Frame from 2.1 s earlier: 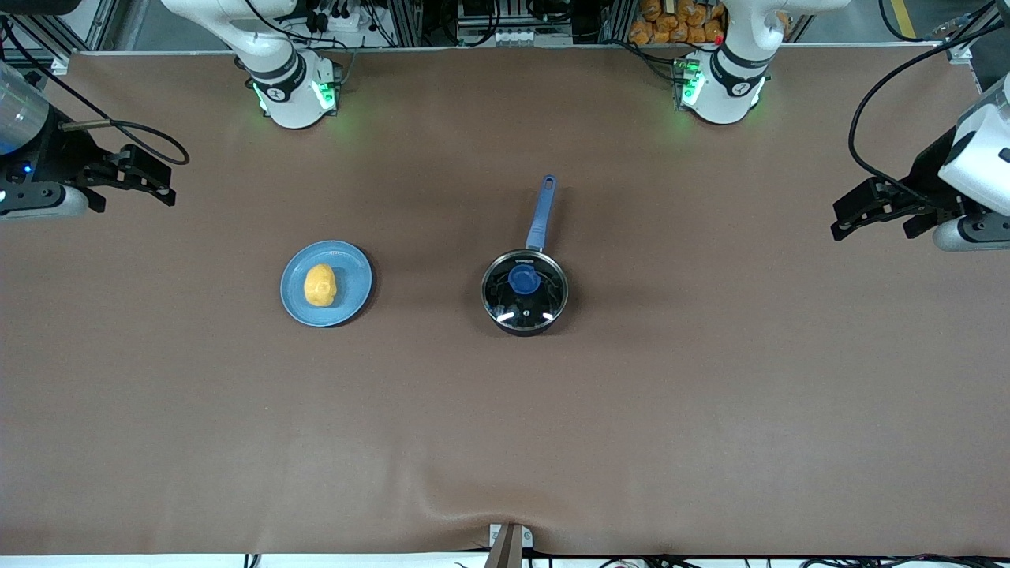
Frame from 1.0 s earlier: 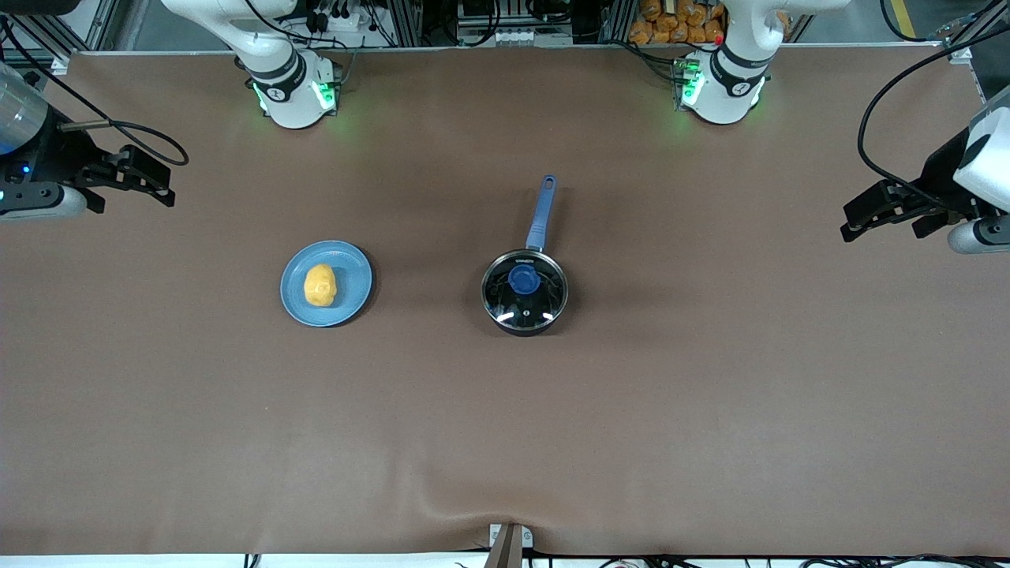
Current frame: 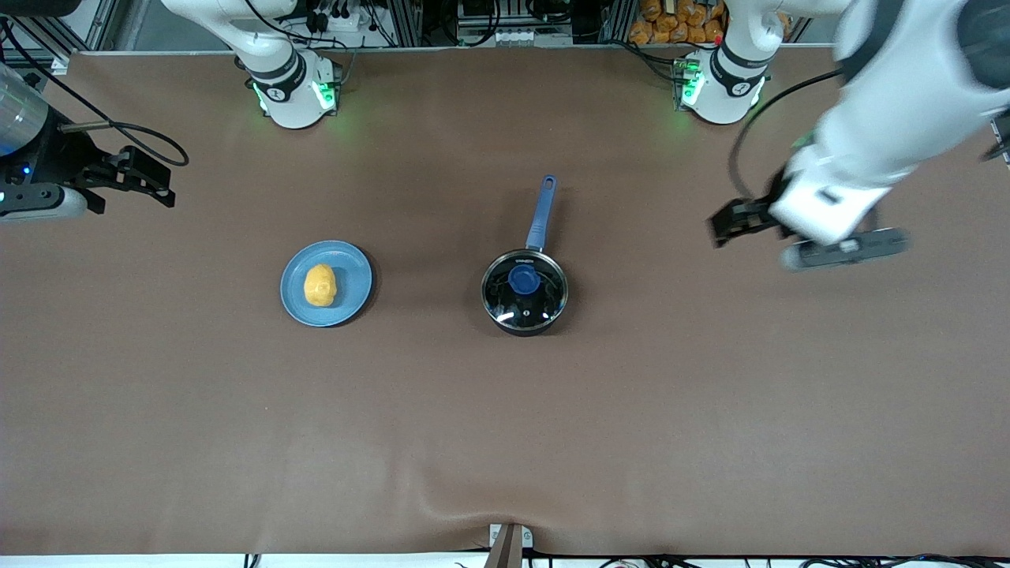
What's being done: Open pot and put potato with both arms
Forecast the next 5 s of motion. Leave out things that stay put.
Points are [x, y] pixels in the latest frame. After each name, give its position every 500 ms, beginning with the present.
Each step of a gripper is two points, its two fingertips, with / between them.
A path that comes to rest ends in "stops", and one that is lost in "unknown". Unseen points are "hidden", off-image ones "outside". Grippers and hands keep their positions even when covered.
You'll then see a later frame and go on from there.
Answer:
glass lid with blue knob: [524, 290] [524, 290] [524, 290] [524, 290] [524, 290] [524, 290] [524, 290] [524, 290] [547, 293] [577, 296] [608, 299]
robot's left gripper: [722, 242]/[781, 233] [608, 282]/[659, 270] [614, 289]/[666, 276] [551, 308]/[598, 292] [519, 317]/[559, 294] [492, 299]/[532, 280] [501, 293]/[542, 276] [502, 292]/[543, 275] [510, 290]/[537, 279] [523, 285]/[551, 275] [593, 294]/[624, 284]
robot's right gripper: [107, 207]/[171, 201] [107, 207]/[171, 201] [107, 207]/[171, 201] [107, 208]/[171, 202] [107, 208]/[171, 202] [108, 209]/[172, 204] [108, 210]/[172, 204] [108, 210]/[172, 204] [108, 210]/[172, 204] [114, 216]/[177, 210] [175, 237]/[232, 235]

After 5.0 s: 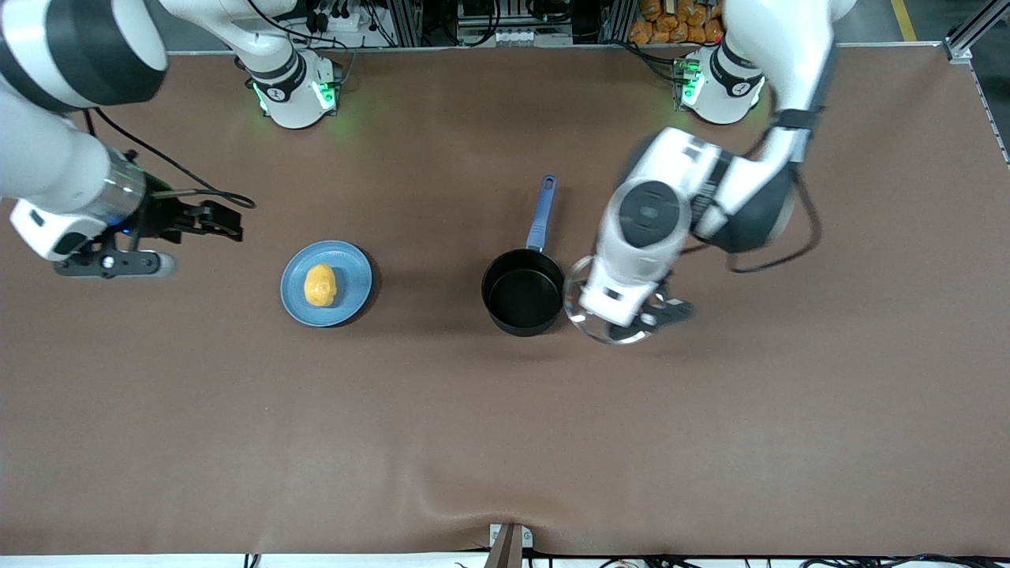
glass lid with blue knob: [611, 300] [732, 308] [760, 317] [741, 291] [734, 289] stops
yellow potato: [320, 286] [320, 286] [320, 286] [320, 286] [320, 286] [331, 285] [407, 281] [483, 277] [520, 283] [527, 289] [528, 293]
robot's left gripper: [604, 298]/[635, 288] [731, 308]/[766, 297] [757, 316]/[790, 308] [736, 288]/[764, 286] [726, 288]/[755, 289] [738, 300]/[784, 300] [824, 279]/[886, 274] [843, 256]/[909, 251] [840, 253]/[905, 249] stops
robot's right gripper: [182, 237]/[238, 235] [245, 261]/[292, 258] [277, 270]/[319, 268] [288, 277]/[328, 276] [290, 289]/[329, 288] [306, 293]/[333, 294] [336, 281]/[367, 286] [451, 286]/[485, 287] [504, 297]/[535, 294] stops

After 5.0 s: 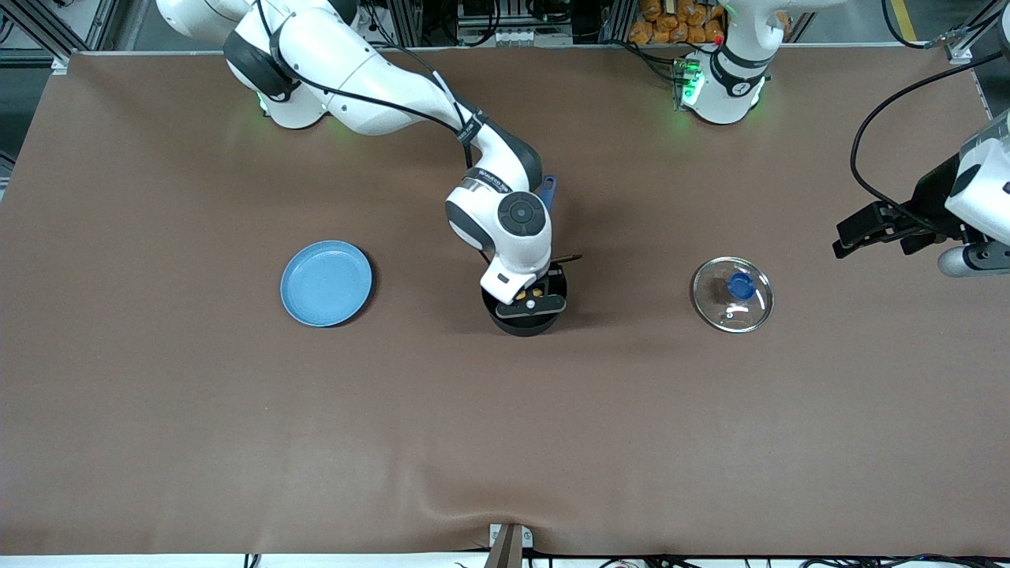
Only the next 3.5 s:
robot's right gripper: [512, 296]/[540, 293] [514, 298]/[542, 294] [512, 302]/[540, 299] [504, 303]/[545, 299] [493, 297]/[538, 295] [422, 309]/[475, 315] [257, 299]/[316, 311] [133, 285]/[197, 293]

